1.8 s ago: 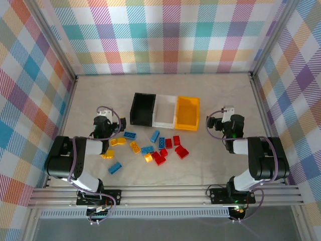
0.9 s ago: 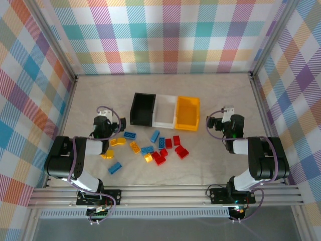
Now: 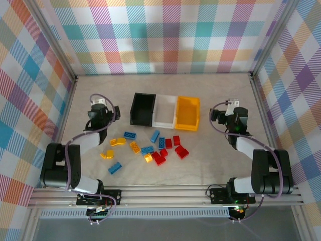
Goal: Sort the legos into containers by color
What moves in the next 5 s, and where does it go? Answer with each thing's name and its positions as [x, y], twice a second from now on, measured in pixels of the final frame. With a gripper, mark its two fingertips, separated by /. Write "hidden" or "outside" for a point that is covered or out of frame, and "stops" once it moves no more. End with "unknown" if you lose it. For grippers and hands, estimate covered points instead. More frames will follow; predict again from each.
red lego brick: [184, 154] [184, 154] [184, 154] [184, 154] [184, 154] [184, 154] [184, 154] [185, 154] hidden hidden [183, 115]
robot's left gripper: [97, 111]/[114, 108] [91, 110]/[108, 103] [105, 112]/[119, 103] [137, 123]/[153, 121] [134, 125]/[150, 123] [134, 127]/[150, 124] [134, 127]/[150, 125] [134, 127]/[150, 125] [133, 127]/[150, 125] [134, 127]/[150, 126] [135, 128]/[151, 127]
robot's right gripper: [214, 109]/[231, 109] [214, 105]/[230, 109] [188, 119]/[202, 121] [176, 142]/[191, 140] [173, 153]/[189, 149] [176, 156]/[190, 152] [178, 157]/[190, 153] [181, 155]/[189, 153] [180, 143]/[188, 141] [183, 113]/[191, 113] [180, 113]/[190, 112]

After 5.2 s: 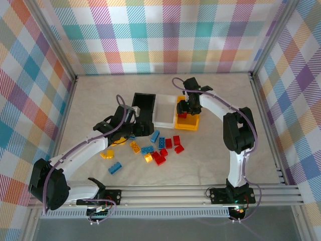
blue lego brick: [155, 136] [154, 136] [154, 136] [153, 137] hidden hidden [155, 108] [165, 111] [167, 113] [169, 115] [169, 115]
robot's left gripper: [135, 129]/[151, 128] [140, 136]/[153, 136] [149, 136]/[157, 137] [152, 135]/[155, 136] [147, 127]/[151, 128] [140, 106]/[145, 106] [156, 105]/[159, 106] [163, 110]/[167, 111] [163, 111]/[170, 112] [152, 110]/[162, 111] [143, 122]/[153, 123]
robot's right gripper: [180, 112]/[190, 112] [178, 117]/[189, 117] [182, 129]/[193, 130] [182, 131]/[192, 132] [181, 131]/[191, 131] [178, 134]/[188, 134] [179, 137]/[189, 137] [181, 141]/[191, 141] [177, 153]/[188, 152] stops

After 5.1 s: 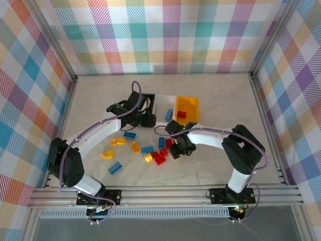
red lego brick: [169, 144] [169, 144] [169, 144] [169, 144] [169, 144] [169, 144] [170, 145] [172, 149] [174, 152] stops
robot's left gripper: [142, 121]/[153, 122] [134, 121]/[145, 122] [131, 123]/[142, 123] [124, 118]/[136, 117] [121, 123]/[134, 122] [125, 129]/[137, 128] [140, 138]/[152, 139] [154, 138]/[165, 139] [154, 139]/[165, 140] [155, 139]/[161, 140] [157, 133]/[163, 135]
robot's right gripper: [177, 155]/[187, 150] [176, 153]/[185, 148] [176, 152]/[182, 148] [178, 129]/[186, 126] [181, 116]/[188, 114] [179, 115]/[187, 113] [182, 122]/[192, 120] [186, 127]/[196, 126] [187, 130]/[197, 129] stops

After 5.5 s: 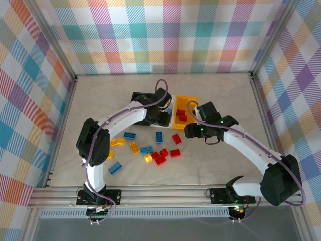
red lego brick: [176, 139] [176, 139] [176, 139] [176, 139] [176, 139] hidden hidden hidden hidden hidden [179, 120]
blue lego brick: [159, 138] [159, 138] [159, 138] [158, 138] [160, 119] [160, 118] [161, 117] stops
robot's left gripper: [157, 121]/[165, 123] [151, 134]/[161, 136] [154, 136]/[163, 138] [156, 136]/[161, 137] [158, 118]/[163, 119] [157, 110]/[163, 111] [158, 110]/[164, 111] [157, 112]/[165, 113] [147, 117]/[159, 119] [143, 134]/[156, 137] [124, 132]/[140, 133]
robot's right gripper: [187, 132]/[197, 131] [186, 134]/[196, 133] [186, 135]/[196, 134] [185, 142]/[195, 140] [177, 147]/[187, 145] [173, 142]/[183, 139] [176, 141]/[182, 139] [177, 139]/[181, 137] [181, 124]/[186, 123] [179, 118]/[185, 117] [178, 117]/[187, 116]

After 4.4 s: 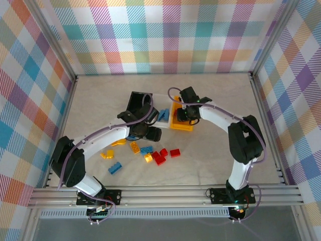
blue lego brick: [130, 136] [130, 136] [130, 136] [130, 136] [130, 136] [143, 147] stops
long yellow lego brick: [135, 147] [135, 147] [135, 147] [135, 147] [135, 147] [126, 159] stops
small yellow lego brick: [148, 158] [148, 158] [148, 158] [148, 158] [148, 158] [151, 162] stops
robot's left gripper: [145, 133]/[157, 136] [132, 132]/[147, 134] [120, 134]/[136, 134] [122, 134]/[137, 134] [126, 132]/[136, 133] [126, 130]/[137, 130] [126, 130]/[138, 129] [134, 141]/[149, 142] [136, 145]/[151, 146] [139, 144]/[152, 145] [139, 144]/[151, 145]
robot's right gripper: [179, 118]/[185, 117] [177, 117]/[186, 115] [178, 124]/[189, 122] [179, 126]/[190, 124] [180, 126]/[190, 125] [179, 126]/[190, 125] [165, 139]/[176, 134] [161, 142]/[172, 136] [165, 143]/[176, 137] stops

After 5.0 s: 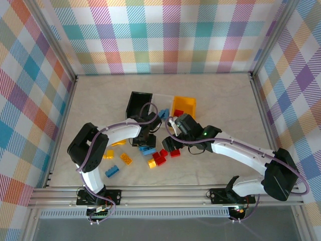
blue lego brick: [144, 148] [146, 145] [156, 119] [157, 117] [158, 116] stops
robot's left gripper: [139, 144]/[151, 145] [141, 141]/[152, 142] [151, 115]/[162, 116] [153, 109]/[165, 110] [151, 109]/[164, 111] [118, 123]/[136, 121] [99, 133]/[118, 125] [95, 135]/[113, 127] stops
robot's right gripper: [165, 144]/[176, 138] [165, 144]/[176, 138] [173, 138]/[185, 133] [175, 140]/[187, 136] [173, 145]/[184, 140] [150, 159]/[159, 152] [127, 169]/[134, 160] [124, 166]/[132, 157] [126, 162]/[131, 156] [130, 159]/[134, 153] [135, 133]/[141, 129]

